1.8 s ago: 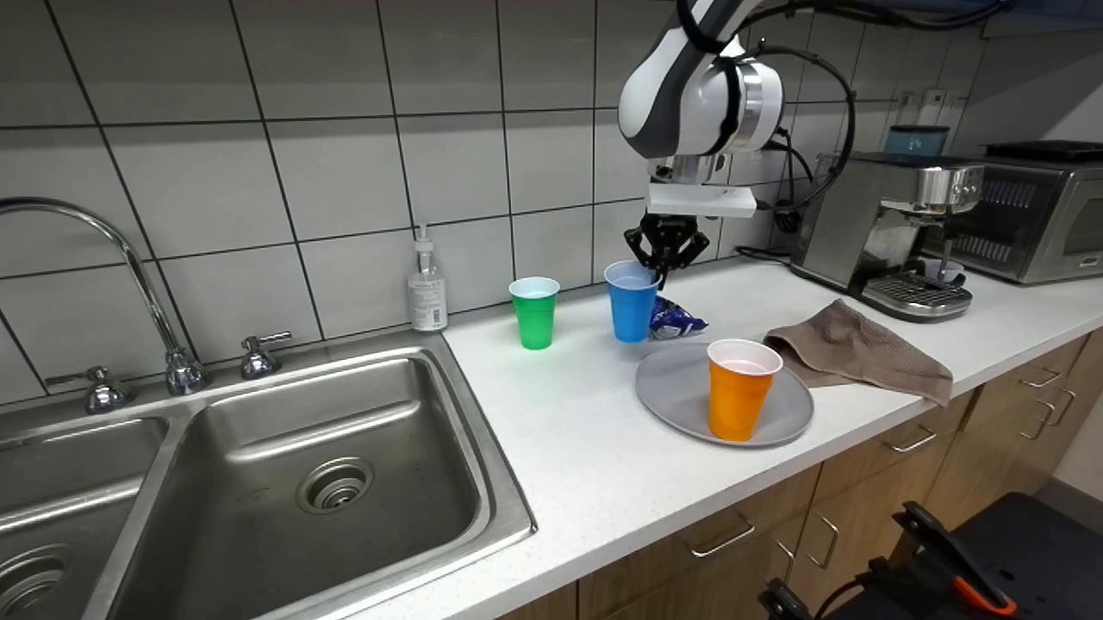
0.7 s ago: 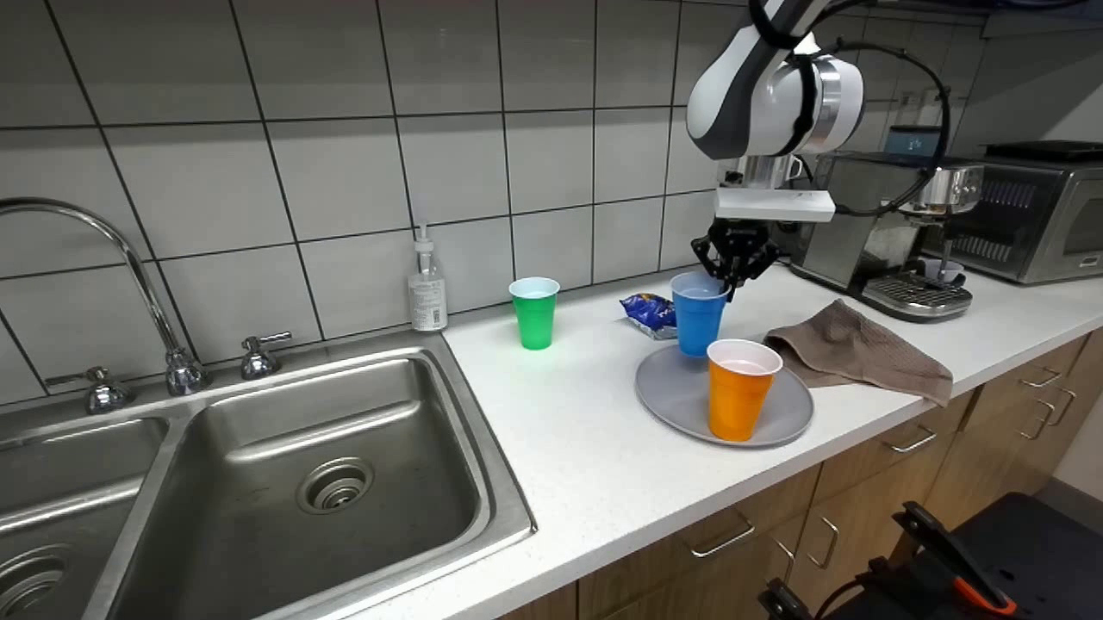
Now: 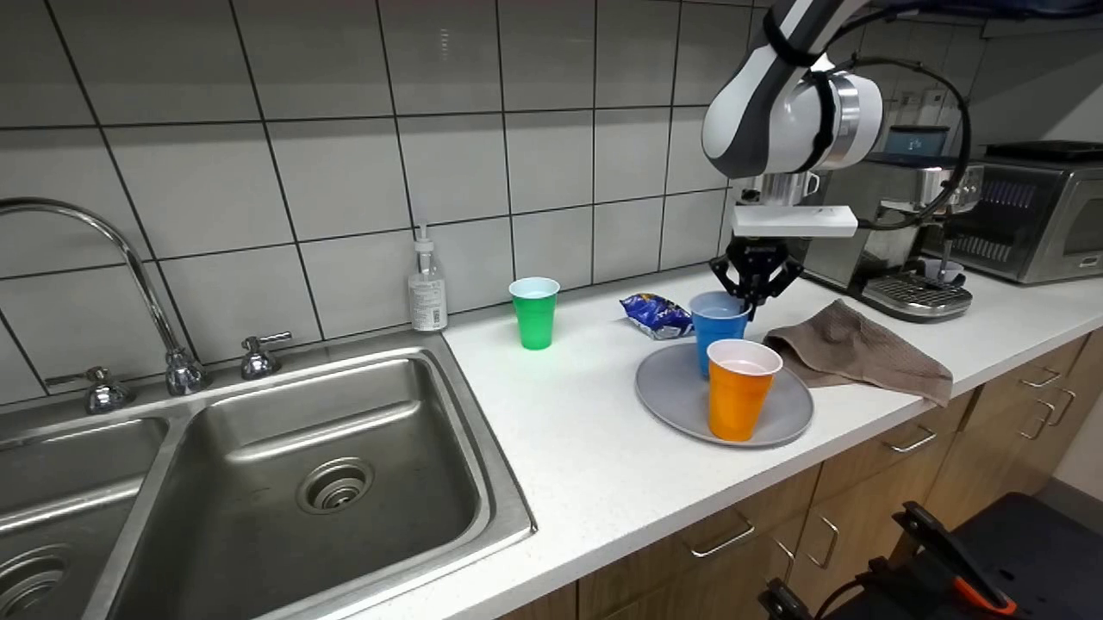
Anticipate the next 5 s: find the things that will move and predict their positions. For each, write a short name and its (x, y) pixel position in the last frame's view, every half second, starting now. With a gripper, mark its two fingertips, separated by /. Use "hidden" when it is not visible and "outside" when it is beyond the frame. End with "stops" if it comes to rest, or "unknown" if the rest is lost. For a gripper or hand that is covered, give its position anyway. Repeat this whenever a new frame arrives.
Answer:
blue plastic cup: (719, 336) (730, 336) (748, 346) (758, 350) stops
gripper: (748, 319)/(746, 319) (760, 320)/(757, 320) (780, 329)/(777, 329) (795, 334)/(792, 334) (794, 336)/(791, 336) (790, 342)/(788, 342) (788, 340)/(785, 340) (796, 341)/(776, 341) (810, 329)/(758, 329) (805, 312)/(747, 312) (767, 292)/(711, 293)

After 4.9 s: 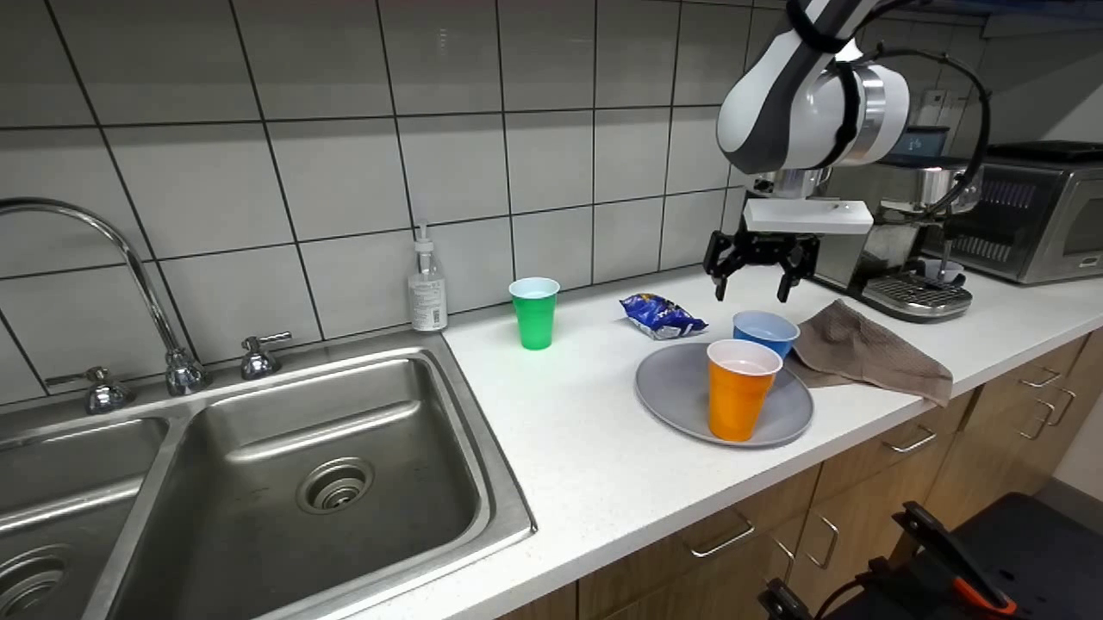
gripper: (779, 299)/(723, 299) (737, 285)/(684, 287) (735, 286)/(681, 288) (734, 286)/(681, 288) (731, 288)/(678, 290) (704, 293)/(652, 296) (666, 299)/(615, 298) (645, 289)/(596, 285) (623, 278)/(575, 271) (596, 289)/(548, 282) (584, 298)/(538, 291)

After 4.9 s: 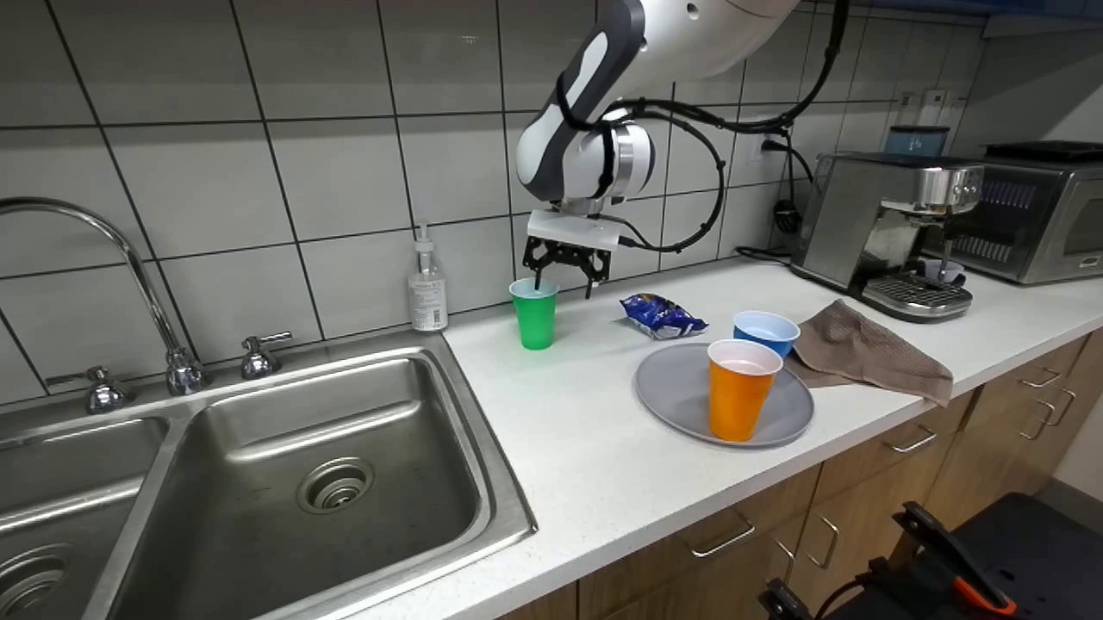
green plastic cup: (534, 312) (535, 312) (536, 311) (542, 303) (557, 281) (587, 270) (615, 277) (640, 292) (657, 307) (666, 319) (669, 333)
gripper: (586, 295)/(539, 289) (576, 304)/(542, 299) (563, 302)/(556, 301) (562, 300)/(560, 299) (581, 270)/(579, 270) (611, 258)/(609, 258) (641, 266)/(638, 266) (668, 281)/(666, 281) (684, 294)/(682, 294) (690, 301)/(688, 301) (688, 314)/(687, 315)

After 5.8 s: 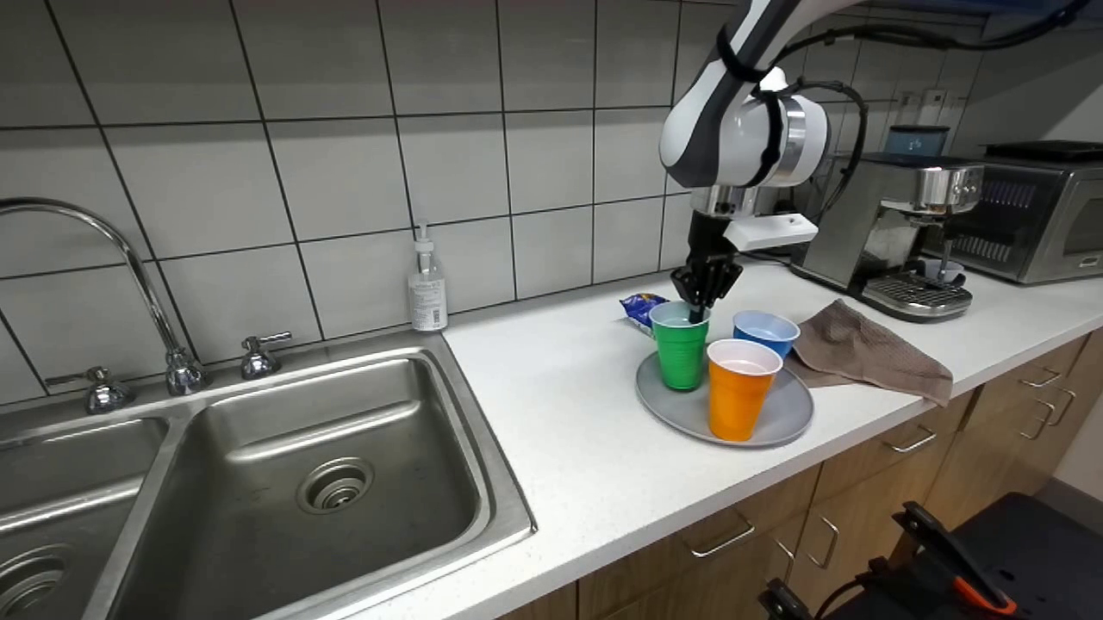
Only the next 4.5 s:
gripper: (698, 323)/(696, 324) (699, 323)/(697, 323) (701, 323)/(699, 324) (702, 328)/(700, 328) (710, 323)/(692, 330) (717, 311)/(686, 323) (714, 287)/(683, 300) (719, 262)/(684, 272) (736, 258)/(699, 267) (758, 262)/(720, 271)

